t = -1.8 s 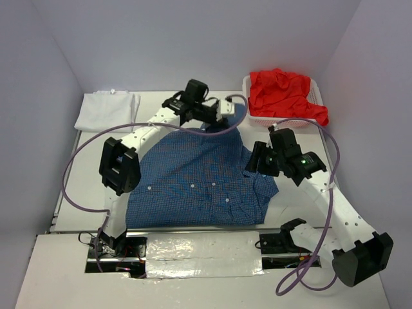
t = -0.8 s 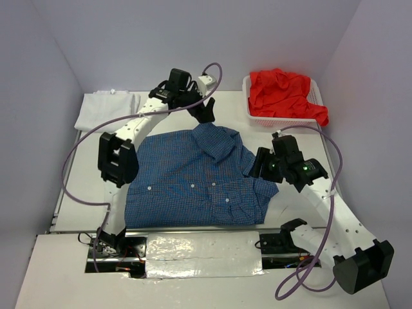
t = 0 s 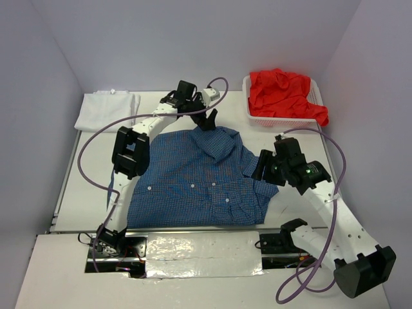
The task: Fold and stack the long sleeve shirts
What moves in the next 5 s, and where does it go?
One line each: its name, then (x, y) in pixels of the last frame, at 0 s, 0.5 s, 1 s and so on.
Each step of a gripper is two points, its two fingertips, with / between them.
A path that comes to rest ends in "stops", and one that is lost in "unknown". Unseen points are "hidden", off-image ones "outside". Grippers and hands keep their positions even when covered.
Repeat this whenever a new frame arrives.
blue checked long sleeve shirt: (189, 180) (189, 180) (189, 181) (189, 181) (189, 182) (189, 182) (189, 182) (188, 181) (192, 186) stops
robot's left gripper: (206, 117)/(215, 128) (205, 132)/(205, 132) (202, 119)/(202, 119) (216, 174)/(215, 189) (187, 122)/(194, 137) (115, 131)/(131, 134) (121, 142)/(133, 145) (131, 146)/(131, 146) (123, 153)/(124, 154) (119, 150)/(121, 171) (136, 179)/(134, 195)
robot's right gripper: (253, 176)/(266, 179) (253, 176)/(266, 180) (251, 173)/(263, 176) (243, 169)/(255, 172) (233, 165)/(244, 168) (217, 169)/(229, 171) (213, 174)/(225, 175) (220, 157)/(220, 157) (234, 173)/(234, 173) (237, 182)/(237, 182) (237, 183)/(237, 183)

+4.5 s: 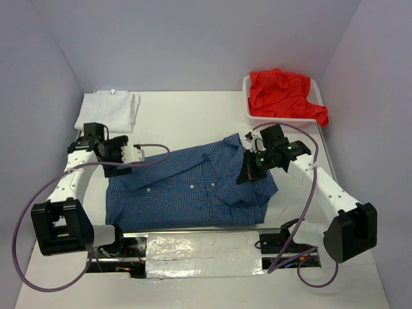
robot's left gripper: (119, 150)/(121, 171) (136, 179)/(134, 195) (135, 184)/(135, 190) (134, 179)/(134, 179) (131, 166)/(131, 166) (115, 153)/(115, 153) (116, 178)/(116, 178) (117, 157)/(117, 157) (115, 164)/(115, 164) (120, 174)/(114, 194) (186, 143)/(182, 161)
robot's right gripper: (237, 182)/(237, 182) (237, 183)/(237, 183) (237, 184)/(237, 184) (238, 182)/(238, 182) (241, 170)/(241, 170) (249, 170)/(249, 170) (249, 195)/(249, 195) (249, 197)/(249, 197) (249, 196)/(249, 196) (247, 203)/(247, 203) (239, 189)/(239, 189)

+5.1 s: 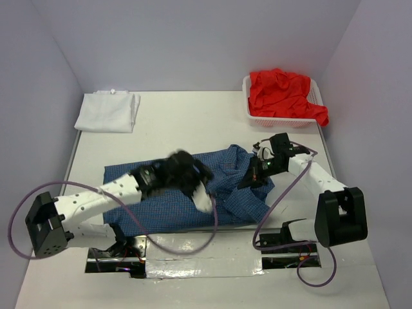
robot's left gripper: (209, 168)/(201, 184) (251, 203)/(238, 218) (245, 202)/(240, 209) (245, 199)/(245, 199) (245, 198)/(245, 198) (244, 175)/(244, 175) (244, 166)/(244, 166) (241, 157)/(241, 157) (239, 160)/(239, 160) (239, 160)/(239, 160) (237, 163)/(238, 164)
robot's right gripper: (238, 187)/(238, 187) (237, 180)/(237, 180) (237, 181)/(237, 181) (239, 182)/(242, 184) (252, 163)/(263, 167) (266, 146)/(287, 145) (259, 161)/(276, 149) (263, 165)/(280, 168) (256, 164)/(268, 165) (251, 162)/(260, 162) (251, 163)/(251, 163)

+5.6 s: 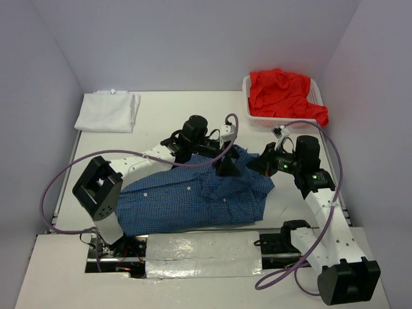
robot's left gripper: (241, 159)/(241, 175) (241, 155)/(243, 163) (238, 169)/(238, 169) (230, 166)/(230, 166) (226, 163)/(226, 163) (226, 163)/(226, 163) (231, 157)/(231, 157) (234, 161)/(234, 161) (226, 174)/(226, 174) (219, 153)/(219, 153) (219, 149)/(219, 149)
robot's right gripper: (247, 164)/(247, 164) (246, 166)/(246, 166) (242, 170)/(254, 161) (242, 173)/(254, 165) (247, 160)/(261, 154) (236, 165)/(244, 161) (240, 164)/(240, 164) (247, 168)/(247, 168) (238, 182)/(238, 182) (231, 156)/(231, 156) (229, 149)/(229, 149)

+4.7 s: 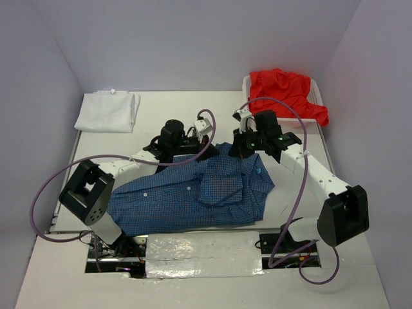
robot's left gripper: (219, 152)/(219, 152) (219, 150)/(219, 150) (217, 161)/(217, 161) (212, 177)/(212, 177) (214, 185)/(209, 190) (211, 177)/(208, 182) (209, 181)/(209, 181) (210, 181)/(210, 181) (211, 178)/(211, 178) (215, 179)/(215, 179) (214, 198)/(207, 206)
robot's right gripper: (230, 153)/(230, 153) (228, 151)/(229, 150) (227, 166)/(231, 161) (231, 170)/(236, 165) (229, 171)/(235, 169) (224, 167)/(231, 169) (218, 166)/(227, 170) (218, 169)/(226, 173) (222, 171)/(222, 171) (223, 179)/(223, 179) (228, 191)/(230, 191)

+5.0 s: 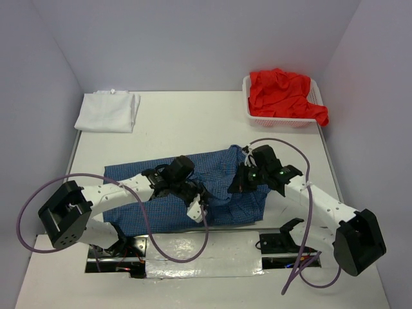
robot's left gripper: (213, 197)/(208, 204) (213, 193)/(205, 206) (215, 173)/(212, 187) (210, 171)/(212, 181) (207, 178)/(210, 187) (210, 189)/(210, 189) (212, 183)/(212, 183) (207, 162)/(207, 162) (206, 155)/(206, 155) (205, 155)/(207, 159) (208, 147)/(212, 152)
robot's right gripper: (228, 190)/(229, 191) (228, 191)/(237, 191) (227, 176)/(240, 176) (226, 178)/(236, 178) (227, 180)/(235, 179) (230, 182)/(232, 182) (232, 180)/(232, 180) (230, 164)/(230, 164) (229, 160)/(229, 160) (230, 152)/(237, 153) (231, 149)/(231, 149)

